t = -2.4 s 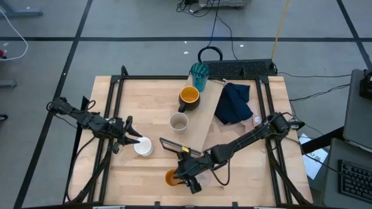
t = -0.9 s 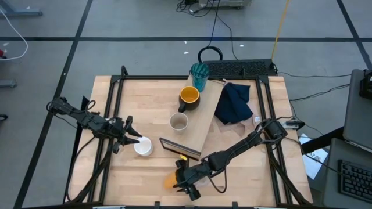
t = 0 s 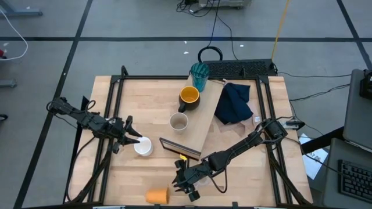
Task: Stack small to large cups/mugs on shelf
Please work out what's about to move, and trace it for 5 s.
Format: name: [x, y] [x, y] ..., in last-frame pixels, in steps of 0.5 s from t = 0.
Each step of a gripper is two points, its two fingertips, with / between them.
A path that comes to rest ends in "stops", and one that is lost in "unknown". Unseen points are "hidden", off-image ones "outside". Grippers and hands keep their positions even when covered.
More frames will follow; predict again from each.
robot's right gripper: [175, 191]/[172, 184] [174, 192]/[172, 185] [173, 194]/[170, 184] [172, 198]/[169, 187] [170, 200]/[166, 190] stops

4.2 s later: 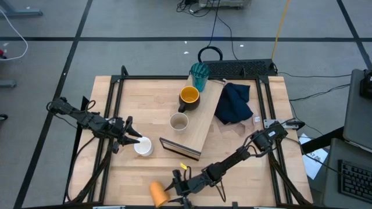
orange plastic cup: [159, 194] [158, 195] [157, 196] [156, 197] [156, 197] [156, 197] [155, 197] [155, 198] [157, 203] [156, 204] [165, 188]
robot's right gripper: [167, 202]/[164, 191] [167, 201]/[165, 191] [167, 200]/[164, 190] [166, 199]/[164, 189] [166, 199]/[163, 189] [165, 200]/[163, 189] [164, 197]/[163, 189] [164, 195]/[163, 191] [163, 193]/[163, 193] [163, 193]/[163, 193] [167, 194]/[167, 194]

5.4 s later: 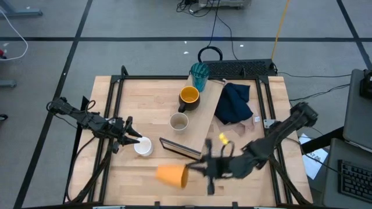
orange plastic cup: [173, 175] [195, 128] [210, 102] [217, 94] [220, 88] [219, 85] [219, 85] [217, 87] stops
robot's left gripper: [142, 137]/[140, 142] [142, 137]/[140, 142] [142, 132]/[140, 137] [142, 128]/[141, 134] stops
robot's right gripper: [185, 166]/[185, 166] [210, 119]/[210, 119] [225, 93]/[225, 93] [228, 87]/[228, 87] [227, 84]/[227, 84] [226, 78]/[226, 78] [225, 78]/[225, 78] [223, 80]/[223, 80] stops

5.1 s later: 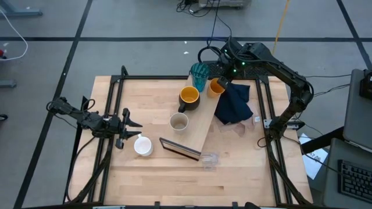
robot's right gripper: [221, 80]/[221, 80] [220, 80]/[221, 80] [221, 80]/[221, 80] [220, 80]/[221, 79] [220, 80]/[222, 78] [222, 75]/[222, 72] [234, 95]/[234, 91] [227, 117]/[227, 113] [221, 141]/[219, 138] [217, 150]/[215, 144] [225, 168]/[219, 159]

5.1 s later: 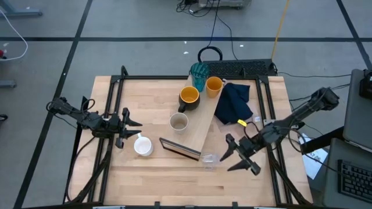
robot's right gripper: [228, 170]/[221, 161] [227, 178]/[223, 168] [219, 176]/[217, 166] [213, 172]/[211, 163] [211, 180]/[210, 172] [211, 181]/[210, 173] [208, 182]/[207, 174] [208, 179]/[208, 171] [207, 178]/[206, 170] stops

